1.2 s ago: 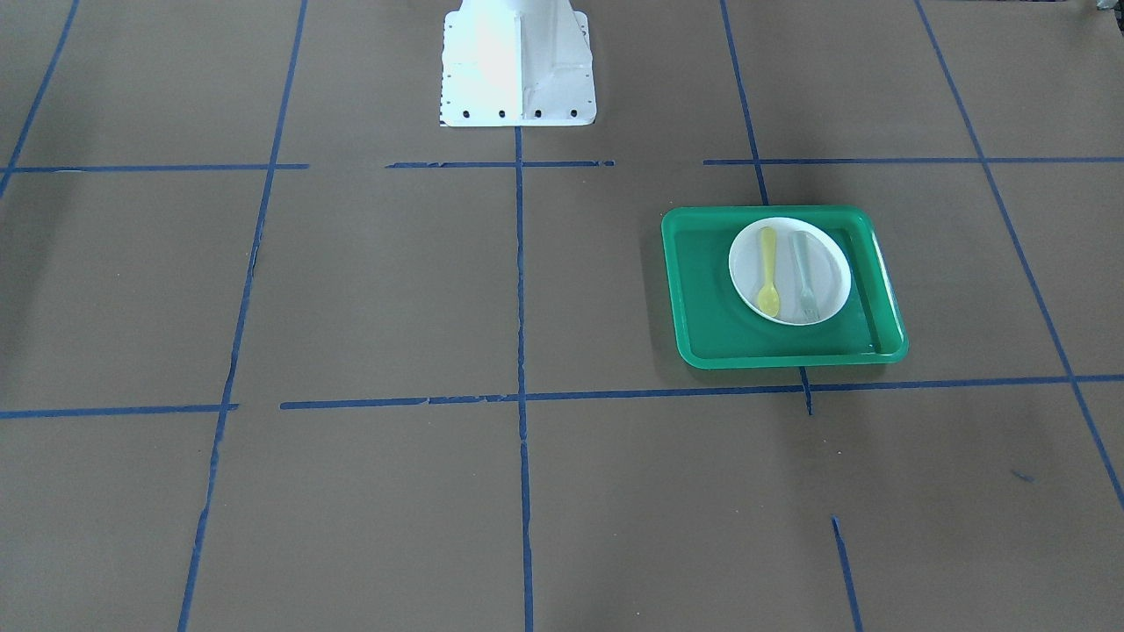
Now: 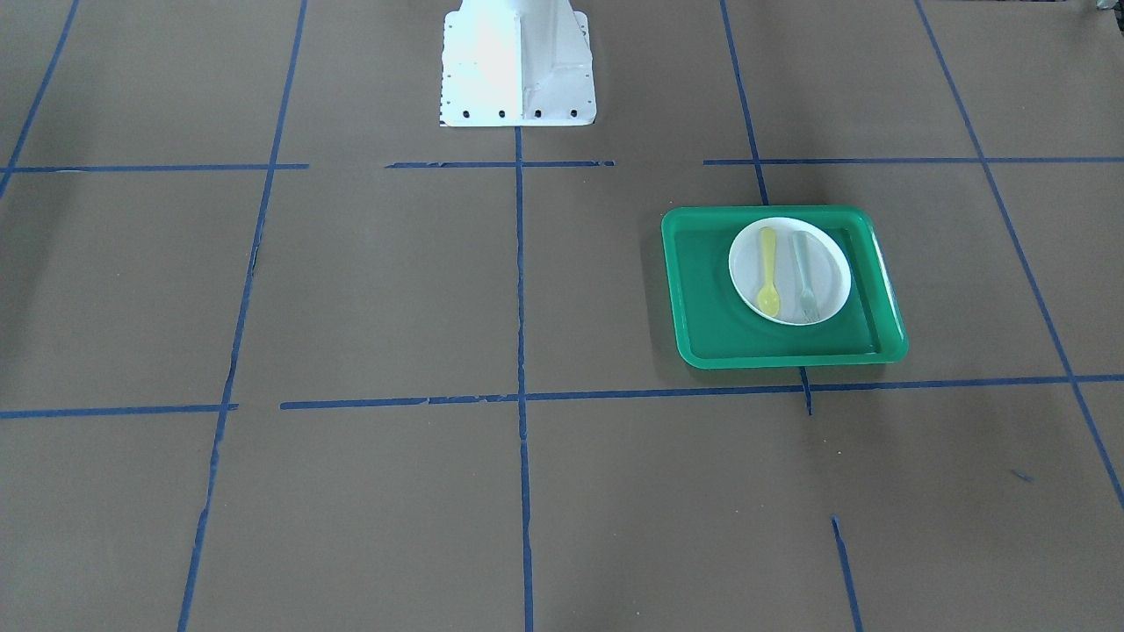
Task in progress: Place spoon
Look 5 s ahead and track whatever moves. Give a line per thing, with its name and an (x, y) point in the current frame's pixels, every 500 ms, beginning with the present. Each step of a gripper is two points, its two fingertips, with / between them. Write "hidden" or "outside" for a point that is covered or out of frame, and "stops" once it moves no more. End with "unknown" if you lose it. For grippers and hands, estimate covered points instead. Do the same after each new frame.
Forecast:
robot's left gripper: outside outside/(1062, 260) (937, 298)/(881, 291) (842, 296)/(789, 288) (803, 290)/(755, 283) (791, 286)/(747, 279) (786, 286)/(750, 281) (775, 287)/(761, 284) (777, 287)/(761, 285) (774, 287)/(765, 286) (752, 279)/(742, 277)

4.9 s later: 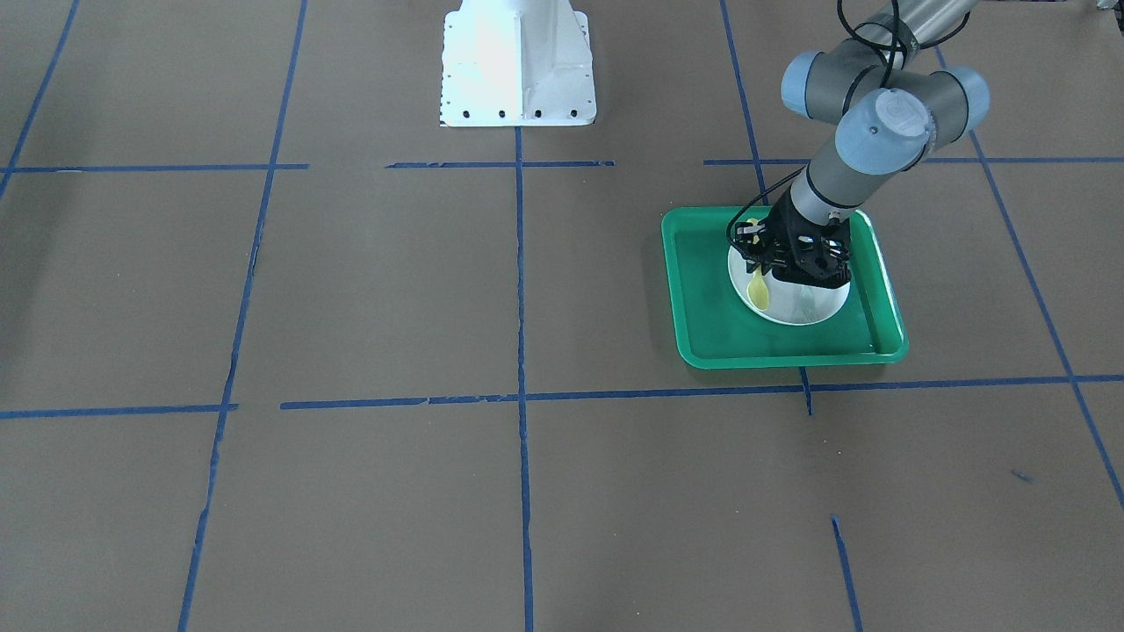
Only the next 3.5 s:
yellow plastic spoon: (755, 267) (740, 281) (725, 296) (711, 309) stops
robot's left gripper: (755, 279)/(746, 277) (726, 295)/(717, 295) (716, 311)/(707, 311) (743, 313)/(707, 314) (926, 329)/(870, 325) (1112, 317)/(1052, 309) outside outside

